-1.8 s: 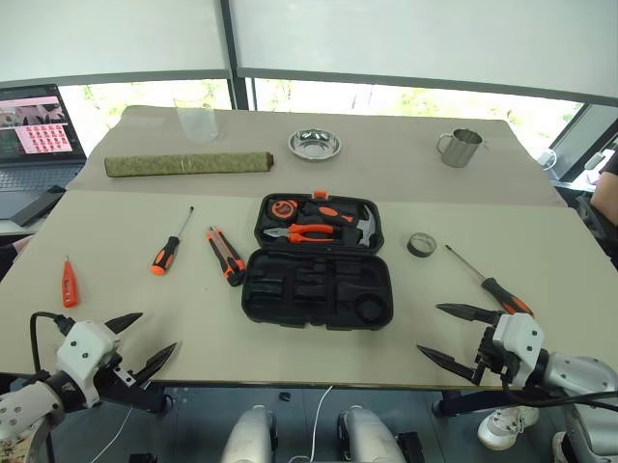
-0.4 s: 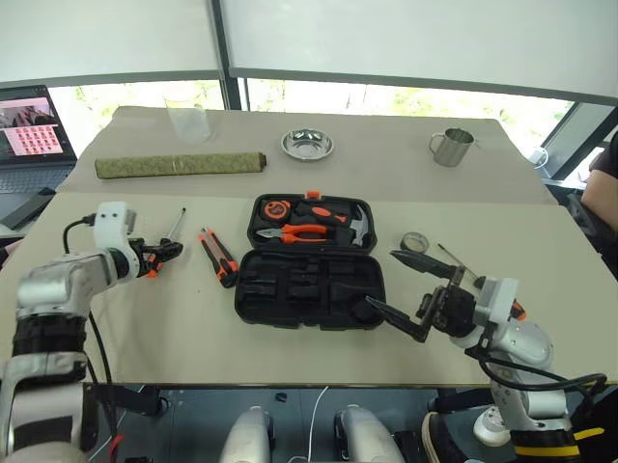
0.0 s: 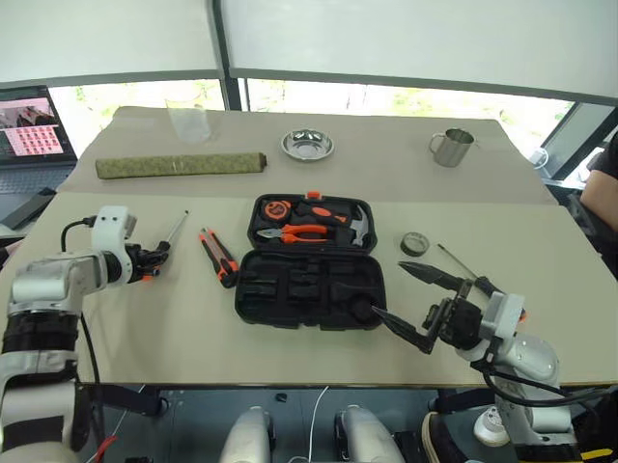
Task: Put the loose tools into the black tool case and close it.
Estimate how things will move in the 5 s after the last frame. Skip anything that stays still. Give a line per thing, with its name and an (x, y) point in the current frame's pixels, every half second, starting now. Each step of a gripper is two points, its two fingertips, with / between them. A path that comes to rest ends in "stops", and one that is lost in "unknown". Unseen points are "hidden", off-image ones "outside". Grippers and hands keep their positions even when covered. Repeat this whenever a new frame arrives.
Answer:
black tool case: (311, 261) (326, 263) (315, 262) (315, 262) (317, 262) (318, 262) (321, 264) (315, 264) (320, 264) (317, 264) (312, 265)
small orange and black screwdriver: (163, 249) (267, 221) (308, 256) (302, 259) (300, 261) (300, 261) (305, 264) (300, 265) (305, 265) (302, 265) (298, 266)
long orange and black screwdriver: (487, 287) (503, 292) (491, 287) (492, 287) (494, 288) (495, 288) (497, 291) (490, 287) (495, 290) (492, 289) (489, 286)
orange voltage tester pen: hidden hidden (65, 285) (66, 285) (68, 282) (70, 281) (77, 278) (68, 286) (75, 281) (72, 285) (66, 290)
orange and black utility knife: (219, 258) (236, 255) (223, 258) (224, 258) (225, 257) (227, 257) (230, 256) (223, 259) (229, 257) (226, 258) (222, 259)
black tape roll: (414, 244) (431, 250) (418, 245) (419, 245) (420, 245) (423, 246) (424, 248) (417, 247) (423, 249) (420, 248) (415, 246)
left gripper: (162, 252)/(169, 255) (267, 223)/(261, 231) (311, 253)/(309, 258) (305, 256)/(303, 263) (303, 259)/(301, 266) (304, 258)/(303, 264) (310, 261)/(309, 266) (257, 224)/(269, 242) (218, 259)/(239, 290) (219, 287)/(238, 328) (244, 284)/(257, 330)
right gripper: (398, 262)/(371, 306) (441, 272)/(414, 318) (442, 281)/(414, 327) (436, 277)/(408, 323) (428, 276)/(401, 323) (420, 282)/(395, 327) (417, 282)/(392, 326) (417, 269)/(393, 313) (461, 288)/(432, 326) (527, 319)/(488, 344) (535, 302)/(500, 321)

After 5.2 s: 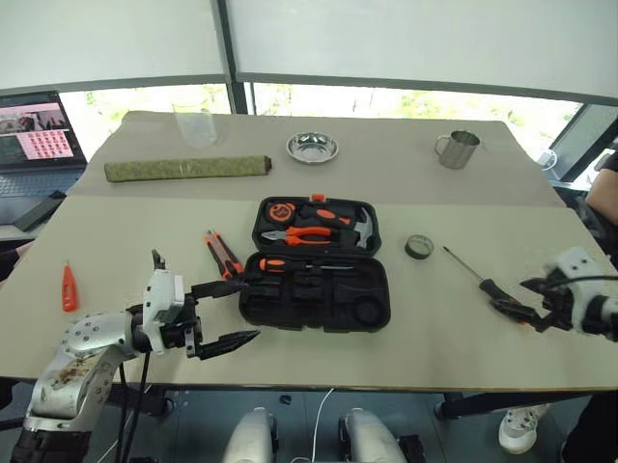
long orange and black screwdriver: (492, 287) (499, 290) (433, 284) (366, 278) (328, 275) (326, 281) stops
orange voltage tester pen: (69, 288) (70, 288) (65, 290) (61, 291) (59, 289) (59, 289) (59, 289) (58, 291) (54, 294) stops
left gripper: (248, 285)/(261, 332) (261, 277)/(263, 330) (242, 280)/(252, 328) (224, 284)/(241, 327) (212, 285)/(236, 324) (211, 285)/(235, 323) (214, 281)/(237, 320) (212, 287)/(235, 325) (110, 336)/(150, 354) (60, 334)/(97, 343) (52, 314)/(81, 322)
right gripper: (519, 283)/(491, 302) (508, 298)/(498, 305) (438, 287)/(431, 294) (368, 276)/(364, 283) (326, 270)/(324, 277) (337, 253)/(331, 287) (323, 274)/(321, 281) (322, 267)/(320, 273) (362, 242)/(356, 263) (359, 242)/(347, 281) (351, 230)/(334, 279)

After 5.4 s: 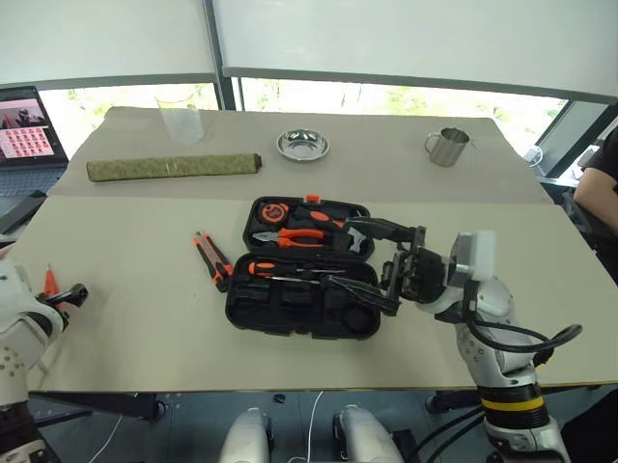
orange voltage tester pen: (52, 293) (92, 268) (172, 245) (273, 286) (279, 287) (272, 287) stops
left gripper: (46, 298)/(68, 305) (88, 273)/(102, 278) (166, 248)/(175, 255) (264, 282)/(264, 293) (269, 280)/(268, 294) (265, 271)/(262, 297) (268, 248)/(270, 276) (278, 275)/(278, 285) (282, 283)/(279, 288) (284, 284)/(281, 290) (184, 280)/(212, 300)
right gripper: (345, 221)/(323, 278) (349, 235)/(333, 291) (370, 258)/(356, 309) (399, 288)/(386, 335) (398, 290)/(384, 334) (394, 283)/(380, 327) (391, 279)/(376, 322) (387, 273)/(371, 316) (385, 271)/(368, 313) (382, 269)/(366, 310) (400, 265)/(381, 310)

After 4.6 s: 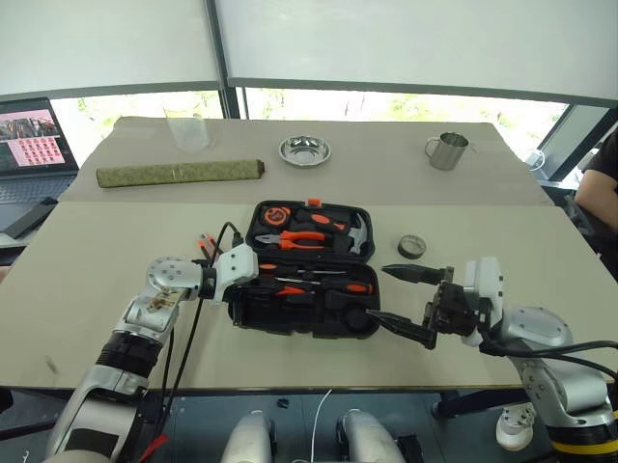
orange and black utility knife: (216, 263) (213, 263) (219, 261) (215, 260) (218, 260) (202, 262) (214, 233) (288, 305) (291, 311) stops
left gripper: (285, 285)/(282, 290) (159, 279)/(194, 303) (133, 263)/(176, 260) (201, 249)/(226, 252) (212, 253)/(234, 254) (196, 258)/(212, 260) (214, 222)/(228, 236) (288, 293)/(282, 316) (288, 297)/(281, 320) (298, 285)/(291, 307) (317, 297)/(313, 307)
right gripper: (381, 268)/(365, 310) (405, 264)/(385, 310) (417, 252)/(395, 295) (402, 249)/(383, 293) (402, 247)/(381, 291) (395, 239)/(377, 287) (381, 228)/(366, 283) (401, 286)/(392, 335) (406, 303)/(398, 355) (404, 294)/(395, 346) (405, 284)/(393, 332)

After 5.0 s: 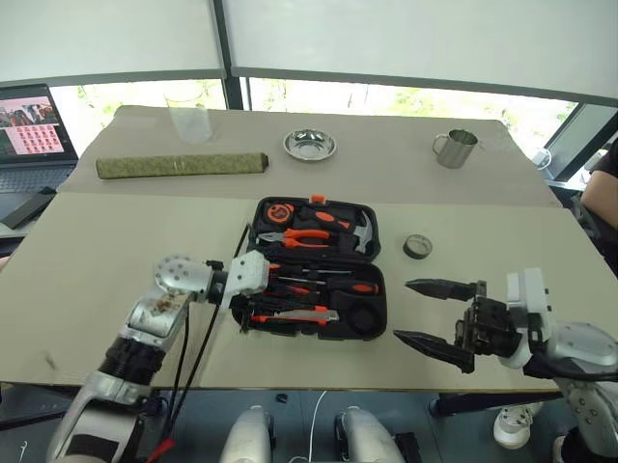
orange voltage tester pen: (279, 287) (282, 287) (281, 289) (282, 289) (281, 289) (276, 292) (269, 295) (271, 294) stops
black tape roll: (417, 247) (418, 249) (417, 250) (418, 249) (417, 250) (412, 249) (407, 248) (408, 247) (409, 245) (417, 247) (368, 275)
left gripper: (317, 297)/(313, 307) (304, 307)/(299, 313) (305, 312)/(303, 317) (312, 309)/(309, 315) (312, 308)/(309, 313) (306, 311)/(303, 317) (296, 317)/(294, 324) (225, 270)/(235, 301) (219, 245)/(238, 284) (237, 258)/(250, 299) (237, 291)/(240, 341)
right gripper: (405, 284)/(393, 332) (406, 280)/(391, 325) (405, 277)/(389, 321) (401, 274)/(387, 319) (400, 277)/(386, 322) (402, 278)/(388, 321) (404, 277)/(390, 319) (458, 269)/(431, 299) (433, 223)/(409, 254) (417, 238)/(404, 258) (367, 273)/(363, 289)

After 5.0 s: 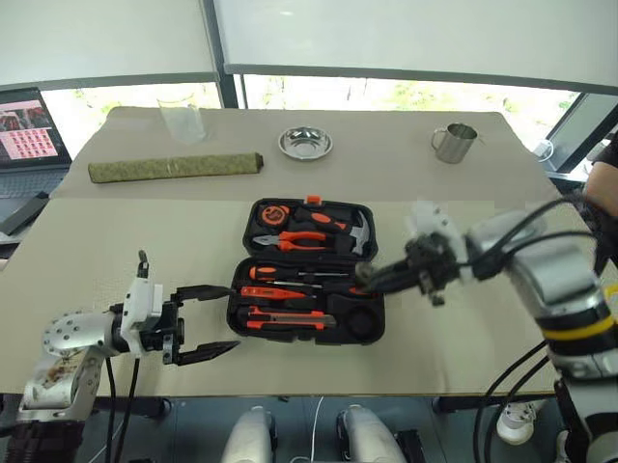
black tool case: (307, 273) (307, 273) (307, 273) (309, 274) (311, 275) (315, 293) (315, 293) (314, 293) (316, 292) (311, 259) (298, 290)
small orange and black screwdriver: (293, 274) (292, 274) (292, 274) (293, 275) (295, 277) (296, 296) (297, 296) (295, 296) (297, 295) (293, 275) (284, 281)
long orange and black screwdriver: (324, 287) (323, 287) (323, 287) (325, 288) (327, 289) (331, 309) (332, 309) (331, 309) (332, 308) (326, 288) (316, 292)
orange voltage tester pen: (275, 293) (275, 293) (275, 293) (277, 295) (279, 296) (280, 318) (282, 317) (280, 318) (282, 317) (277, 295) (267, 300)
orange and black utility knife: (290, 319) (290, 319) (290, 319) (292, 321) (294, 323) (298, 346) (299, 345) (297, 346) (299, 344) (293, 322) (282, 327)
black tape roll: (368, 275) (363, 319) (360, 321) (363, 323) (365, 324) (374, 346) (374, 345) (374, 346) (375, 344) (365, 323) (353, 326)
left gripper: (237, 291)/(240, 341) (242, 297)/(245, 349) (242, 294)/(245, 344) (246, 279)/(247, 308) (250, 264)/(248, 272) (252, 281)/(249, 286) (218, 256)/(222, 258) (248, 254)/(248, 259) (256, 253)/(256, 258) (247, 227)/(245, 233) (216, 258)/(230, 263)
right gripper: (367, 273)/(363, 289) (362, 319)/(354, 338) (355, 316)/(363, 341) (363, 292)/(368, 309) (371, 268)/(374, 277) (375, 281)/(377, 287) (408, 248)/(388, 265) (376, 255)/(373, 260) (372, 255)/(369, 261) (380, 233)/(379, 239) (385, 261)/(368, 272)

